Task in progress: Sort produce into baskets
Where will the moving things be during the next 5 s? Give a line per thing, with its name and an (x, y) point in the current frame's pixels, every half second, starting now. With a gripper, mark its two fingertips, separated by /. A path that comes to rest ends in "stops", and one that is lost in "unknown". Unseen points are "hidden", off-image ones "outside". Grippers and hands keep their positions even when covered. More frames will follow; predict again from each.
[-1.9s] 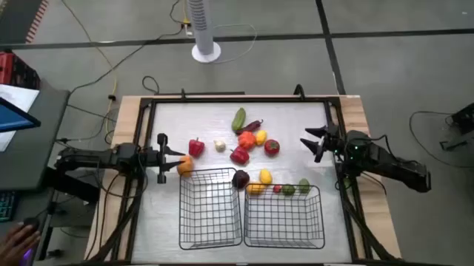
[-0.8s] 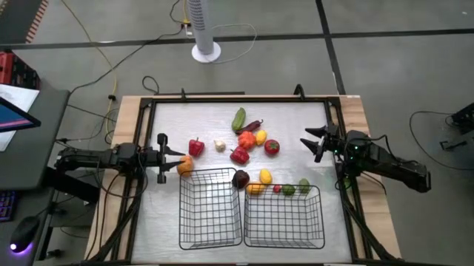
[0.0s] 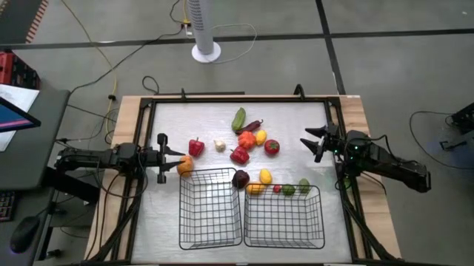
robot's left gripper: (186, 156)/(185, 162) (186, 156)/(185, 162) (186, 156)/(185, 162) (186, 156)/(185, 162) (184, 155)/(184, 160) (180, 151)/(179, 156) (180, 140)/(180, 144) (187, 130)/(188, 132) (196, 133)/(200, 139) (197, 138)/(206, 145) (194, 134)/(203, 142)
robot's right gripper: (300, 139)/(305, 129) (300, 139)/(305, 129) (300, 139)/(305, 129) (300, 139)/(305, 129) (300, 139)/(305, 129) (300, 139)/(305, 129) (300, 138)/(305, 129) (302, 133)/(305, 126) (294, 141)/(297, 133) (284, 149)/(287, 137) (283, 152)/(286, 140)

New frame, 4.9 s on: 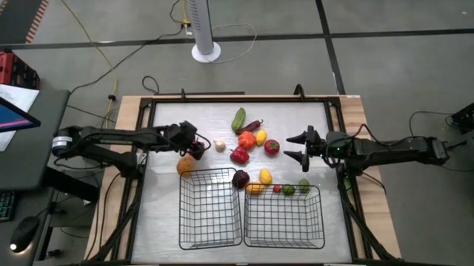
red bell pepper: (196, 148) (196, 148) (196, 148) hidden hidden (206, 165) (206, 196) (215, 199) (221, 202) stops
robot's left gripper: (194, 136)/(204, 145) (193, 135)/(202, 146) (193, 137)/(204, 151) (192, 139)/(201, 152) (189, 133)/(195, 143) (207, 160)/(209, 173) (207, 188)/(208, 204) (201, 181)/(204, 197) (171, 153)/(180, 165) (175, 156)/(186, 161) (178, 160)/(192, 167)

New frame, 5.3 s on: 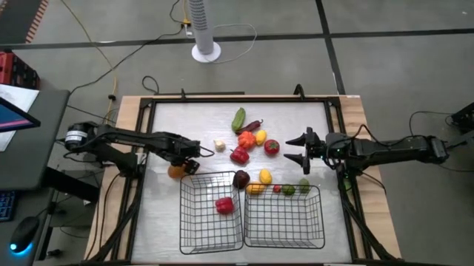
orange-brown potato: (177, 169) (174, 168) (188, 147) (196, 164) (204, 181) (210, 190) (214, 190) stops
robot's left gripper: (178, 161)/(190, 168) (177, 159)/(185, 165) (201, 138)/(207, 145) (219, 174)/(221, 186) (217, 155)/(224, 170) (217, 137)/(222, 150) (222, 138)/(223, 151) (219, 140)/(220, 152) (219, 142)/(220, 149) (222, 130)/(223, 137) (236, 158)/(236, 165)

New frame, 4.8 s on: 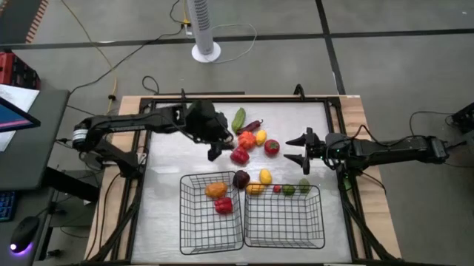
robot's left gripper: (233, 142)/(234, 149) (236, 176)/(235, 184) (224, 189)/(223, 197) (223, 188)/(223, 197) (224, 185)/(224, 196) (224, 185)/(224, 195) (223, 177)/(225, 190) (224, 165)/(228, 178) (228, 128)/(236, 136) (235, 117)/(242, 124) (233, 114)/(241, 121)

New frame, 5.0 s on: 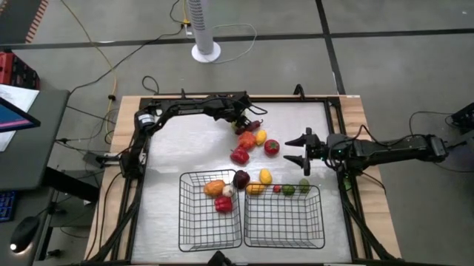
green cucumber: (238, 120) (239, 120) (243, 123) (244, 123) (246, 119) (244, 147) (225, 180) (211, 202) (207, 212) (208, 216) (209, 218)
robot's left gripper: (233, 114)/(241, 121) (234, 121)/(241, 127) (232, 124)/(239, 131) (235, 126)/(239, 130) (235, 120)/(238, 125) (233, 146)/(235, 153) (206, 189)/(207, 197) (210, 168)/(215, 183) (230, 137)/(235, 148) (246, 131)/(251, 146) (249, 132)/(253, 149)

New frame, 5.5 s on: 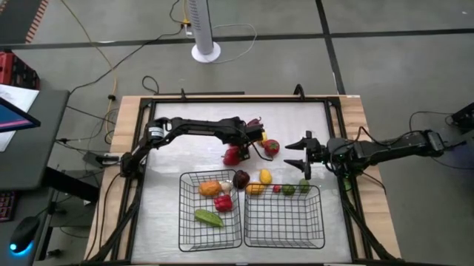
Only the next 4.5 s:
small orange pumpkin: hidden (238, 160) (225, 190) stops
red bell pepper: (232, 157) hidden (228, 159) (228, 159) (227, 157) (226, 155) (225, 153) (224, 171) (226, 192) (226, 221)
robot's left gripper: (238, 134)/(242, 148) (242, 136)/(246, 152) (221, 178)/(224, 198) (222, 154)/(229, 173) (220, 142)/(228, 157) (226, 152)/(230, 167) (223, 149)/(225, 160) (226, 162)/(227, 176) (219, 167)/(222, 185) (221, 144)/(228, 162)

